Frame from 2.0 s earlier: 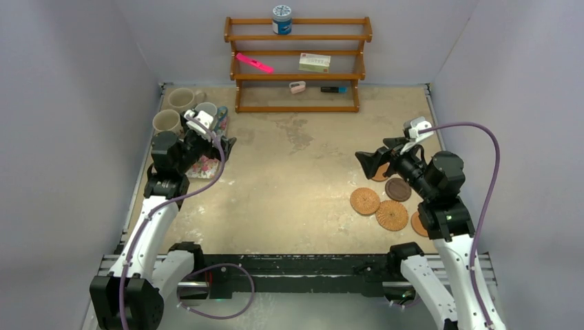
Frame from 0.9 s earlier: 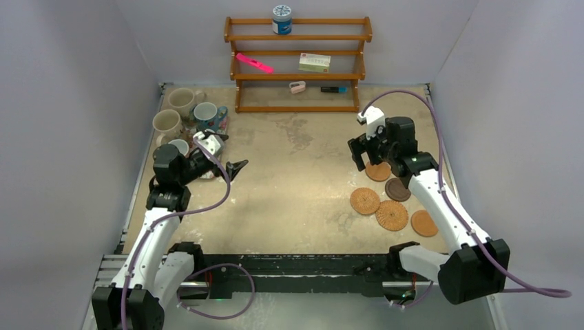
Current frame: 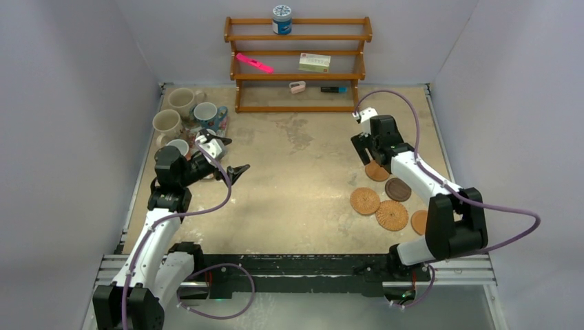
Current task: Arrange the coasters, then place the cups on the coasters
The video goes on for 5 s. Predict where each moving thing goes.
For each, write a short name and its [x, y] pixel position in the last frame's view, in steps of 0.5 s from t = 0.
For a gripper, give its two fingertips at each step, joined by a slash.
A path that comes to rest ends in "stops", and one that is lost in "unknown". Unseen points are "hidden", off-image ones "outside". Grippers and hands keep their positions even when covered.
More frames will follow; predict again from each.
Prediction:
woven tan coaster: [365, 201] [365, 201] [365, 201] [365, 201] [365, 201] [364, 201] [352, 192] [319, 190] stops
robot's right gripper: [369, 153]/[392, 141] [371, 163]/[392, 149] [370, 169]/[392, 154] [348, 165]/[366, 148] [349, 159]/[365, 138] [369, 194]/[379, 169] [355, 192]/[363, 168] [319, 187]/[324, 162] [355, 163]/[368, 140] [372, 170]/[385, 149] [361, 155]/[374, 135]

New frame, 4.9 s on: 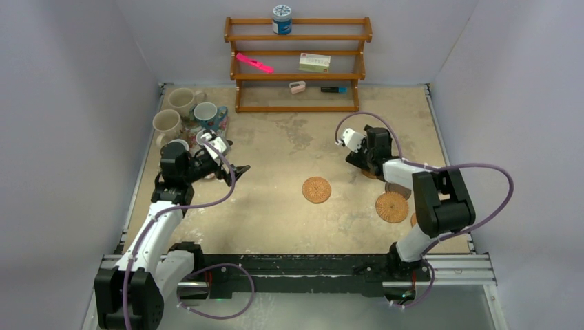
woven tan coaster: [317, 190] [317, 190] [317, 190] [317, 190] [311, 194] [302, 201] stops
smooth light wooden coaster: [372, 168] hidden [333, 153] [333, 153] [333, 153] [333, 153] [333, 153] [324, 152] [313, 150] [303, 149] [303, 149]
robot's right gripper: [365, 159]/[378, 138] [326, 152]/[339, 132] [327, 131]/[345, 109] [318, 176]/[324, 151] [307, 193]/[309, 168] [298, 175]/[306, 149] [327, 145]/[339, 124] [320, 144]/[335, 124] [295, 145]/[310, 127] [348, 151]/[369, 132] [392, 183]/[415, 167]

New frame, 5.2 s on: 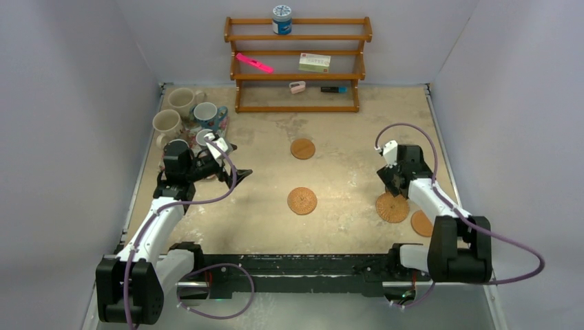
dark brown coaster: [398, 189] [397, 188] [377, 175] [341, 172] [336, 178] stops
woven tan coaster: [391, 208] [391, 208] [388, 206] [388, 206] [388, 206] [388, 206] [387, 206] [383, 207] [368, 206] stops
robot's right gripper: [399, 186]/[422, 171] [393, 184]/[414, 169] [366, 173]/[384, 155] [336, 176]/[349, 156] [335, 184]/[348, 163] [364, 175]/[381, 153] [384, 206]/[397, 184] [377, 207]/[388, 185] [361, 206]/[372, 183] [368, 194]/[383, 170] [405, 205]/[422, 183]

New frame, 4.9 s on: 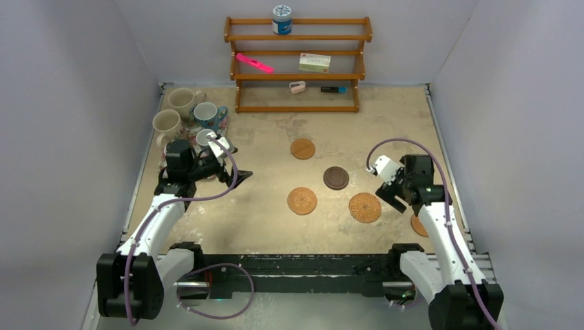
smooth light wooden coaster: [424, 223] [424, 223] [424, 223] [425, 224] [425, 224] [419, 214] [389, 171] [374, 153] [368, 151] stops
robot's left gripper: [238, 149]/[252, 172] [238, 149]/[252, 172] [238, 149]/[252, 172] [238, 149]/[252, 172] [238, 148]/[252, 171] [238, 148]/[252, 171] [239, 149]/[252, 171] [240, 143]/[256, 164] [281, 119]/[298, 139] [288, 127]/[304, 146] [283, 122]/[299, 140]
robot's right gripper: [398, 199]/[415, 177] [415, 218]/[431, 197] [412, 206]/[429, 186] [414, 203]/[432, 183] [420, 219]/[437, 199] [417, 207]/[435, 187] [385, 159]/[403, 142] [363, 144]/[381, 128] [357, 148]/[377, 134] stops

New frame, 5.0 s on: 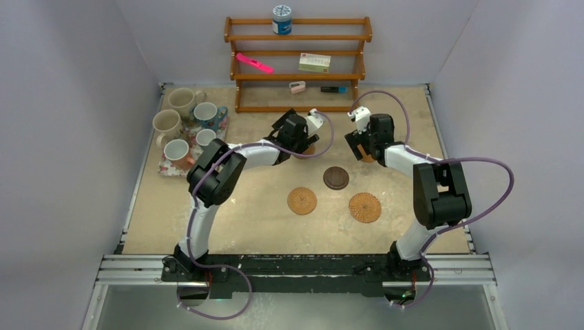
woven tan coaster: [302, 201] [302, 201] [302, 201] [302, 201] [302, 201] [302, 201] [302, 201] [302, 201] [299, 200] [291, 200] [276, 202]
smooth light wooden coaster: [303, 149] [290, 140] [281, 130] stops
smooth light wooden coaster: [368, 151] [368, 151] [368, 151] [366, 149] [362, 141] [360, 135] stops
robot's left gripper: [283, 122]/[299, 139] [266, 116]/[283, 131] [253, 112]/[271, 127] [255, 114]/[274, 129] [263, 120]/[281, 138] [273, 157]/[284, 180] [288, 163]/[296, 189] [297, 173]/[301, 200] [295, 171]/[300, 197] [281, 171]/[286, 197] [269, 175]/[274, 201]
robot's right gripper: [358, 148]/[379, 136] [360, 149]/[382, 137] [361, 149]/[383, 137] [360, 140]/[381, 128] [360, 130]/[382, 120] [362, 125]/[383, 115] [363, 120]/[387, 110] [360, 136]/[383, 125] [359, 139]/[383, 127] [355, 142]/[377, 129] [343, 156]/[361, 138]

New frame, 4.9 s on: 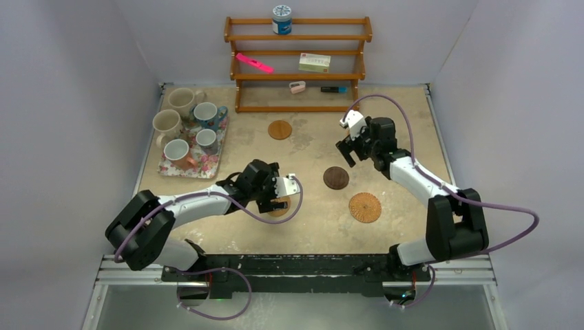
dark brown coaster: [336, 178] [336, 178] [323, 178] [315, 167] stops
robot's left gripper: [269, 175]/[274, 201] [269, 173]/[275, 200] [246, 152]/[261, 175] [225, 152]/[245, 171] [222, 150]/[244, 168] stops
robot's right gripper: [344, 154]/[363, 137] [335, 172]/[349, 152] [322, 167]/[335, 147] [317, 156]/[333, 138] [319, 155]/[335, 136] [324, 161]/[337, 141] [324, 162]/[337, 141] [328, 163]/[339, 142] [329, 163]/[341, 141] [338, 162]/[353, 140] [368, 195]/[382, 172]

